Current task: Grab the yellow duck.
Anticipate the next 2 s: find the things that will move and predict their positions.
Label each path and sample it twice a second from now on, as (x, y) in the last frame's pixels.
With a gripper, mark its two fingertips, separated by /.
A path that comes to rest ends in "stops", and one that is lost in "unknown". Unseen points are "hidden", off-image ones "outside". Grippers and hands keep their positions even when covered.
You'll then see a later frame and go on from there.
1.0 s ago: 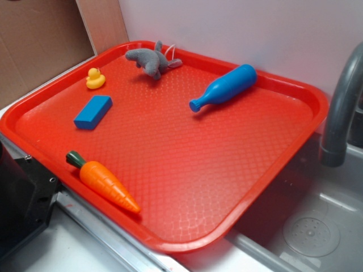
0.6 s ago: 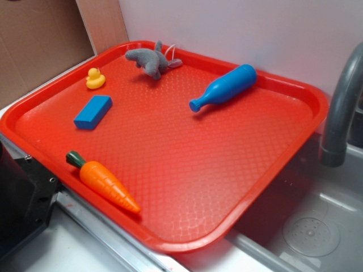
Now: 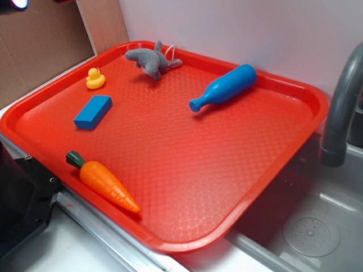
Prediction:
robot's right gripper: (26, 11)/(73, 0) (52, 37)/(93, 16) (70, 61)/(106, 43) (78, 80)/(113, 67) (87, 83)/(111, 75)

